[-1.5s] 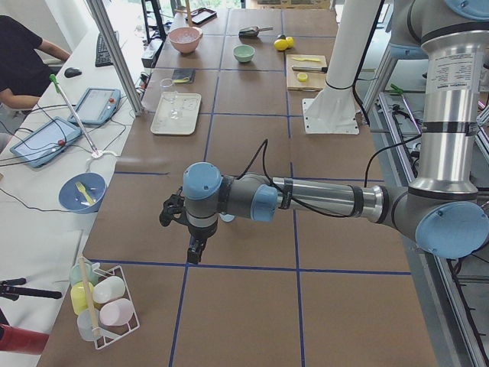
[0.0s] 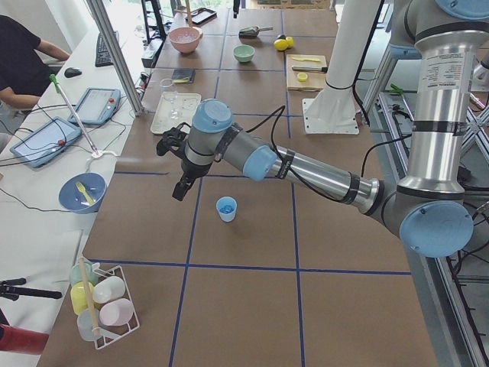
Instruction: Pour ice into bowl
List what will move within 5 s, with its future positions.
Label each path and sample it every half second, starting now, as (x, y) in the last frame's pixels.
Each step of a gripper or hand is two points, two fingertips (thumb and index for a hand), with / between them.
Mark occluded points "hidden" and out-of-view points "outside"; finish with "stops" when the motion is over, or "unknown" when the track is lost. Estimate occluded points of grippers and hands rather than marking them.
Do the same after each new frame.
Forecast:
green bowl: (244, 54) (244, 54) (244, 54) (244, 53) (245, 53) (243, 55) (239, 58) (235, 62) (239, 83) (240, 96) (240, 108)
hand on the left: outside outside outside outside (27, 26)/(24, 20) (27, 26)/(24, 20) (28, 27)/(24, 21) (28, 28)/(24, 22) (28, 28)/(24, 22) (32, 33)/(30, 26) (37, 37)/(36, 31)
robot's left gripper: (180, 199)/(195, 178) (204, 197)/(213, 176) (222, 197)/(228, 175) (224, 200)/(230, 178) (226, 203)/(232, 183) (235, 199)/(239, 180) (240, 196)/(243, 178) (242, 209)/(244, 190) (239, 218)/(242, 199) (234, 215)/(236, 196) (229, 217)/(231, 199)
robot's right gripper: (237, 20)/(239, 16) (242, 37)/(245, 34) (248, 48)/(250, 43) (251, 52)/(252, 48) (251, 53)/(253, 49) (252, 52)/(252, 51) (247, 48)/(247, 48) (241, 61)/(241, 61) (245, 81)/(246, 80) (247, 92)/(248, 92) (248, 103)/(248, 103)

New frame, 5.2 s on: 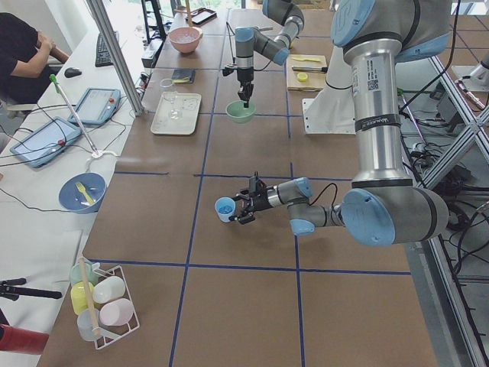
light blue cup: (225, 209) (225, 209) (224, 209) (223, 208) (220, 205) (216, 200) (213, 177) (218, 166) (225, 156) (232, 139) (234, 132)
green bowl: (241, 112) (243, 117) (245, 123) (247, 127) (247, 131) stops
hand on the left: (39, 39)/(38, 32) (45, 42)/(48, 40) (52, 45)/(58, 48) (54, 46)/(61, 50) outside outside outside outside outside outside outside
robot's left gripper: (229, 218)/(231, 201) (228, 219)/(230, 201) (224, 222)/(225, 204) (221, 219)/(222, 202) (218, 220)/(219, 203) (212, 210)/(214, 198) (207, 186)/(210, 175) (209, 175)/(212, 163) (219, 165)/(222, 154) (226, 148)/(228, 137) (228, 136)/(230, 125)
robot's right gripper: (248, 107)/(248, 107) (249, 113)/(249, 113) (252, 118)/(252, 118) (253, 122)/(253, 122) (253, 124)/(254, 123) (249, 124)/(256, 117) (241, 112)/(248, 106) (240, 96)/(247, 91) stops

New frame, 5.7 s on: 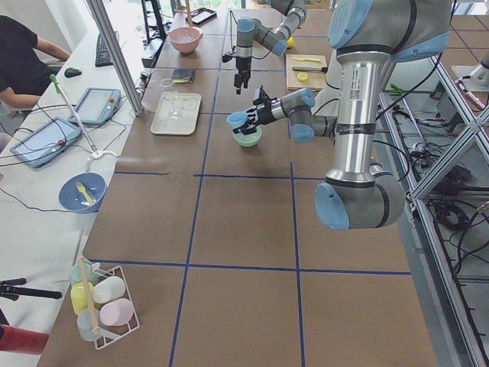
light blue cup: (238, 121) (237, 120) (237, 120) (238, 121) (238, 121) (239, 123) (239, 125) (240, 127) stops
robot's left gripper: (234, 131)/(236, 122) (233, 133)/(234, 123) (233, 131)/(233, 121) (233, 129)/(234, 120) (232, 130)/(234, 123) (233, 128)/(235, 126) (233, 127)/(235, 131) stops

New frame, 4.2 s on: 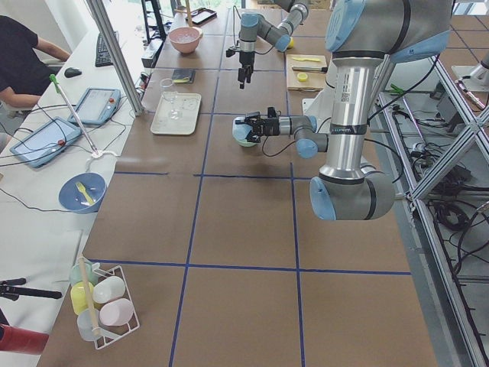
light blue cup: (241, 130) (241, 130) (241, 130) (241, 130) (241, 129) (241, 129) (241, 129) (239, 132) (234, 141) (230, 149) (226, 165)
robot's left gripper: (235, 123)/(236, 135) (235, 122)/(236, 135) (235, 121)/(236, 135) (235, 121)/(236, 134) (235, 119)/(236, 132) (235, 123)/(238, 135) (237, 118)/(242, 130) (229, 126)/(236, 135) (218, 134)/(227, 140) (219, 150)/(228, 149) (219, 171)/(226, 163)

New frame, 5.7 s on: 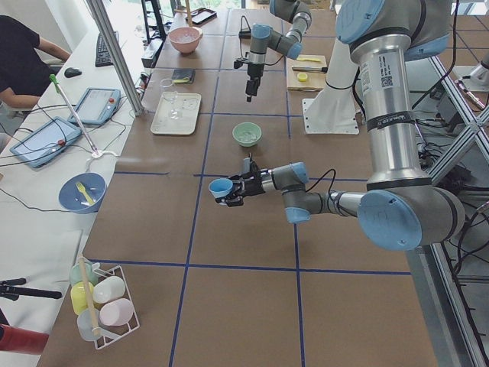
light blue cup: (221, 190) (227, 195) (231, 199) (231, 201) (232, 202) (233, 202) (233, 203) (234, 203) (235, 203) stops
robot's left gripper: (216, 200)/(218, 188) (227, 201)/(228, 188) (227, 209)/(228, 196) (227, 211)/(228, 198) (227, 211)/(228, 199) (228, 212)/(230, 195) (229, 212)/(230, 194) (229, 209)/(231, 191) (230, 212)/(232, 194) (232, 215)/(234, 197) (235, 214)/(237, 195)
robot's right gripper: (250, 101)/(255, 96) (250, 102)/(255, 96) (250, 101)/(255, 96) (250, 101)/(255, 96) (250, 101)/(255, 96) (250, 101)/(255, 96) (250, 101)/(255, 96) (250, 102)/(255, 96) (253, 107)/(258, 101) (247, 120)/(252, 113) (248, 128)/(253, 121)

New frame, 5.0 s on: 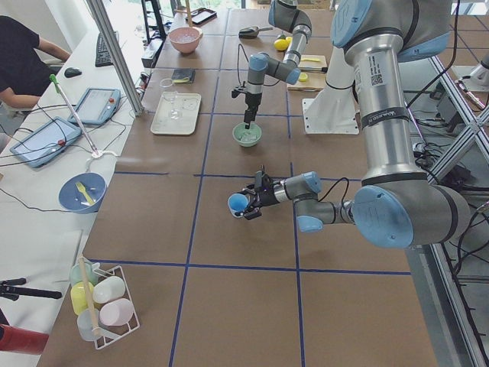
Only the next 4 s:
green bowl: (247, 135) (247, 135) (248, 133) (249, 130) (246, 126) (240, 109) (232, 89) (229, 69) (235, 52)
robot's left gripper: (235, 214)/(238, 195) (239, 211)/(242, 192) (238, 204)/(242, 186) (233, 199)/(238, 182) (226, 194)/(234, 178) (203, 193)/(217, 181) (188, 198)/(206, 188) (194, 210)/(211, 198) (198, 214)/(214, 199)
robot's right gripper: (248, 128)/(254, 121) (252, 131)/(257, 124) (253, 132)/(256, 127) (254, 130)/(255, 129) (251, 124)/(251, 123) (243, 107)/(243, 107) (233, 87)/(233, 87) (231, 68)/(231, 68) (238, 50)/(238, 50)

